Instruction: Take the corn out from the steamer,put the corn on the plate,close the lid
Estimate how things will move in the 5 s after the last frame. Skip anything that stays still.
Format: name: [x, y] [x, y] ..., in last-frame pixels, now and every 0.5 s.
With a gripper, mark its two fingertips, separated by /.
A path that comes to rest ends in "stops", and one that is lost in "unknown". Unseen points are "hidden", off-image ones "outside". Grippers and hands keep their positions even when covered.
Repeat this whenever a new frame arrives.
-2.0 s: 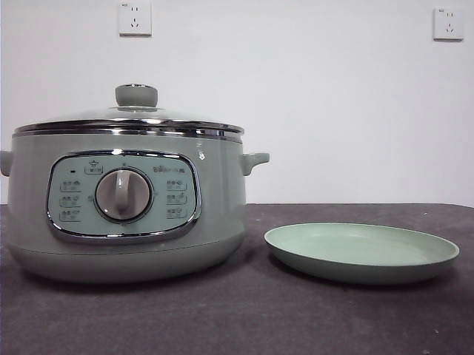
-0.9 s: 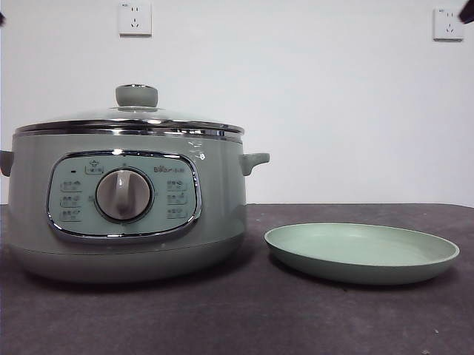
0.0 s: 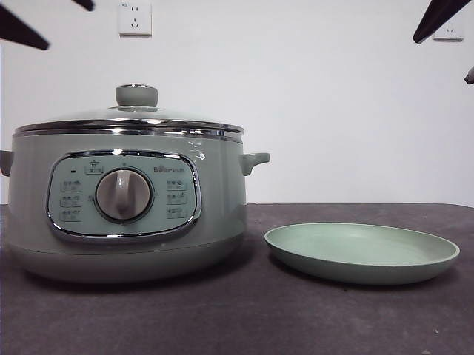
glass lid with knob: [129, 114] [129, 114] [129, 114] [127, 110] [104, 55] [80, 16] hidden hidden hidden [52, 3] [52, 4]
yellow corn cob: hidden hidden hidden hidden hidden hidden hidden hidden [159, 103] [333, 101] [367, 191]
left gripper: [48, 47]/[92, 8] [104, 75]/[151, 53] [120, 106]/[171, 96] [121, 101]/[157, 96] [94, 36]/[129, 30] outside outside outside outside outside outside
right gripper: [416, 41]/[467, 81] [416, 41]/[467, 81] [416, 42]/[467, 82] [412, 40]/[464, 82] [360, 13]/[404, 61] [262, 4]/[306, 55] [153, 68]/[202, 98] [118, 130]/[164, 131] [140, 114]/[176, 102] [314, 118]/[340, 100] [349, 209]/[371, 192]

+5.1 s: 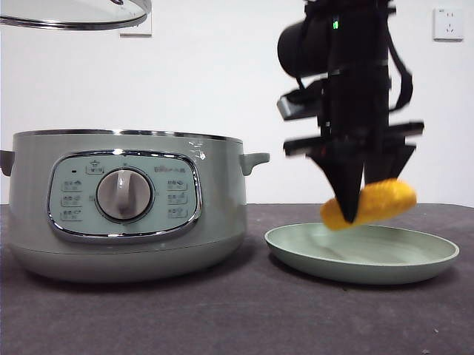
glass lid with knob: [52, 4] [52, 0] [77, 24] [101, 67] [119, 100] [128, 113] stops
yellow corn cob: [368, 204] [356, 232] [361, 243] stops
left gripper: outside outside outside [84, 44]/[125, 40] [109, 83]/[148, 79] [120, 101]/[157, 97] [120, 107]/[159, 104] [112, 102]/[157, 96] [85, 24]/[123, 10] outside outside
right gripper: [350, 222]/[373, 206] [337, 246]/[365, 232] [326, 213]/[370, 207] [351, 102]/[396, 103] [382, 57]/[428, 61] [391, 57]/[439, 61] [392, 58]/[439, 61] [392, 56]/[438, 60] [379, 26]/[415, 34] [408, 4]/[434, 16] [450, 48]/[470, 61]

